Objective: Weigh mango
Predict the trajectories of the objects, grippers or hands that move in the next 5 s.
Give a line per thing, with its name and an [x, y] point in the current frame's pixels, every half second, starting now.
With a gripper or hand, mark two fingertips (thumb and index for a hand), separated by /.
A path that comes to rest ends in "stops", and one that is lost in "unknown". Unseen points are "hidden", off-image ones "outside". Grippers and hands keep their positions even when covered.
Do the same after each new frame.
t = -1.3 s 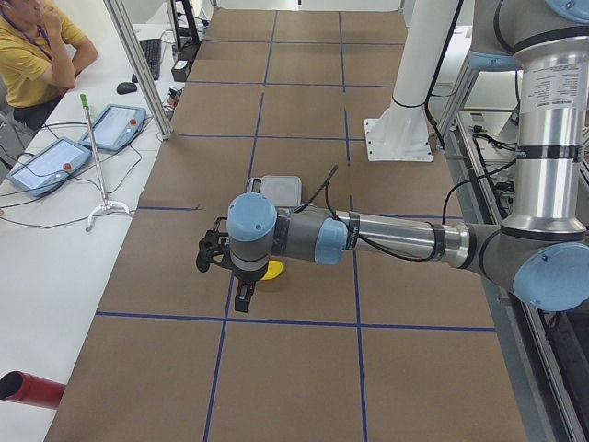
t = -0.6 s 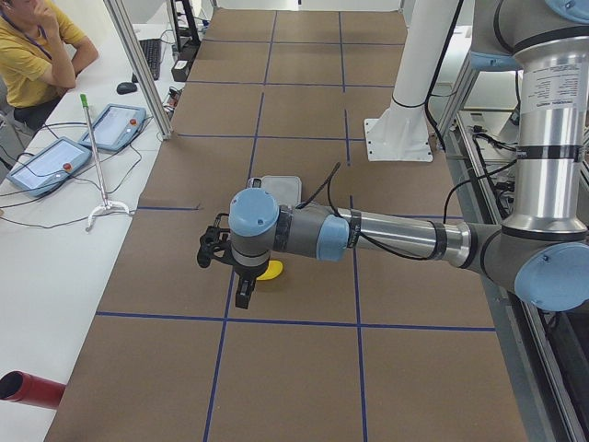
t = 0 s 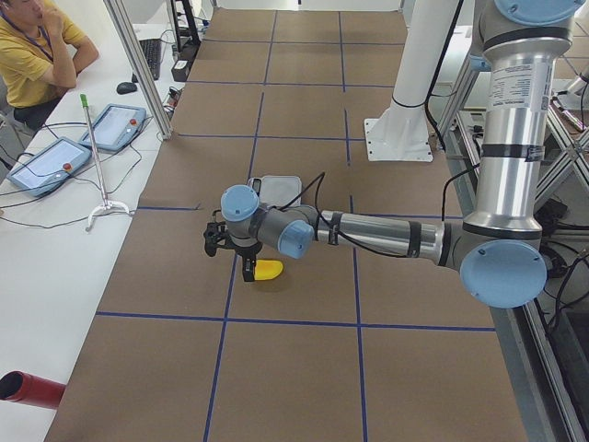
yellow mango: [263, 270] [263, 270] [263, 270] [263, 263] [263, 233] [263, 203] [263, 192] [264, 190] stops
black robot gripper: [248, 281]/[251, 269] [252, 280]/[254, 268] [255, 280]/[256, 268] [258, 273]/[258, 261] [261, 242]/[259, 231] [263, 212]/[261, 202] [265, 201]/[262, 191] [266, 197]/[263, 188] [267, 194]/[264, 184] [258, 191]/[256, 182] [249, 222]/[249, 211]

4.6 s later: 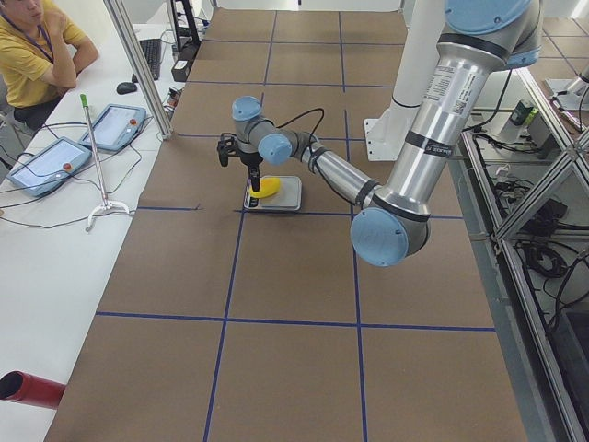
black robot gripper: [257, 191]/[254, 181] [247, 230]/[247, 219] [237, 269]/[241, 256] [232, 303]/[238, 287] [232, 320]/[239, 304] [233, 320]/[240, 304] [236, 320]/[241, 303] [238, 319]/[242, 302] [237, 316]/[241, 299] [234, 311]/[237, 294] [234, 312]/[237, 295]
seated person's hand: [44, 22]/[48, 12] [43, 22]/[46, 12] [42, 22]/[45, 12] [39, 21]/[40, 11] [32, 22]/[27, 12] [24, 27]/[12, 15] [25, 26]/[13, 14] [25, 26]/[14, 13] [27, 25]/[16, 13] stops

